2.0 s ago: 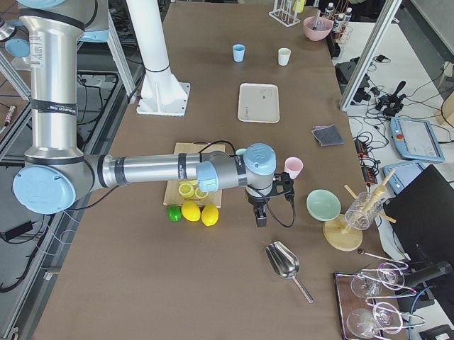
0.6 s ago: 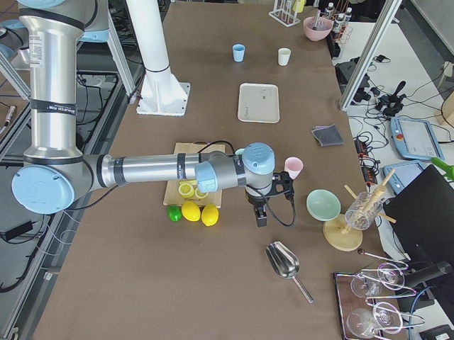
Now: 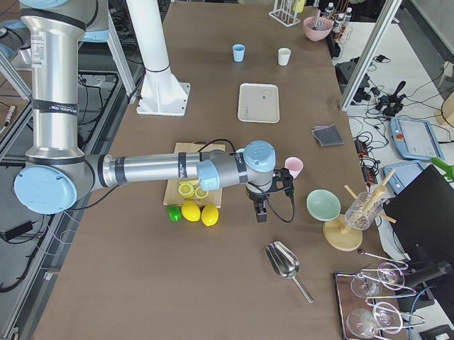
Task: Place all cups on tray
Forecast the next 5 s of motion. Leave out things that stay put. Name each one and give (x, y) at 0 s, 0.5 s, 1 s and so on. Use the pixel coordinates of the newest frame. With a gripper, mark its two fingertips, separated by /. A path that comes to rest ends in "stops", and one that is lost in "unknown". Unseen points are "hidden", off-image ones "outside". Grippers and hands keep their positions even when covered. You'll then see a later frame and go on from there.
green cup: (243, 159) (243, 159) (243, 159) (243, 159) (243, 159) (245, 145) (248, 131) (249, 120) (250, 109) hidden hidden
robot's left gripper: outside outside outside outside outside outside (247, 13)/(247, 17) (245, 25)/(245, 29) (242, 32)/(241, 37) (240, 38)/(239, 43) (239, 44)/(238, 48)
robot's right gripper: (255, 194)/(260, 217) (252, 170)/(257, 191) (244, 156)/(247, 175) (242, 155)/(245, 172) (244, 159)/(246, 169) (245, 158)/(245, 158) (249, 134)/(249, 134) (250, 113)/(250, 113) (249, 110)/(249, 111) (258, 104)/(256, 113) (264, 110)/(262, 126)

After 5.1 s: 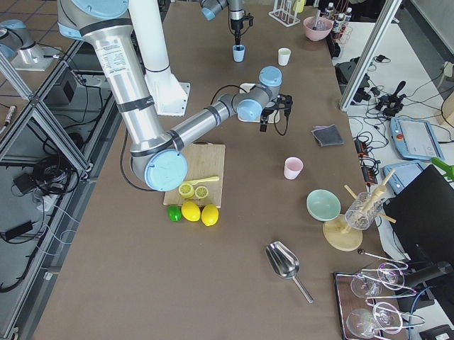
pink cup: (293, 168) (293, 168) (293, 168) (293, 168) (293, 168) (293, 168) (293, 167) (285, 146) (277, 125) (271, 108) (269, 108)
blue cup: (238, 52) (243, 64) (247, 75) (251, 85) (250, 87) (250, 89) (250, 89) hidden hidden hidden hidden
robot's left gripper: (238, 46)/(238, 49) (242, 53)/(242, 53) (251, 67)/(251, 68) (251, 79)/(251, 80) (251, 80)/(251, 82) (252, 75)/(251, 83) (257, 71)/(256, 79) (266, 60)/(265, 67) (276, 37)/(273, 45) (283, 27)/(280, 34) (287, 32)/(284, 39)
robot's right gripper: (264, 113)/(262, 130) (268, 129)/(266, 146) (277, 152)/(276, 169) (281, 165)/(281, 182) (290, 164)/(287, 181) (292, 166)/(288, 181) (289, 167)/(286, 179) (288, 167)/(288, 167) (279, 127)/(279, 128) (267, 108)/(267, 109) (267, 105)/(266, 108)

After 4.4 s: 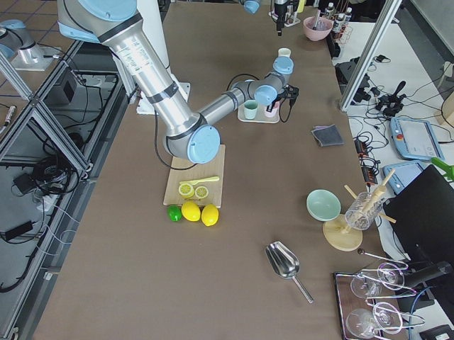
cream cup: (284, 57) hidden hidden hidden hidden (271, 81) (270, 86) (269, 89) stops
robot's left gripper: (282, 27)/(279, 35) (286, 30)/(284, 38) (284, 41)/(282, 48) (283, 49)/(282, 52) (282, 59)/(282, 59) (270, 78)/(270, 78) (273, 68)/(272, 74) (275, 37)/(272, 44) (273, 12)/(269, 19) (268, 3)/(265, 8) (264, 2)/(261, 8)
robot's right gripper: (269, 110)/(268, 110) (266, 107)/(266, 107) (269, 97)/(266, 107) (272, 93)/(267, 107) (272, 99)/(268, 114) (275, 112)/(272, 128) (278, 119)/(275, 135) (279, 146)/(280, 163) (273, 183)/(277, 203) (264, 208)/(270, 230) (262, 210)/(267, 233)

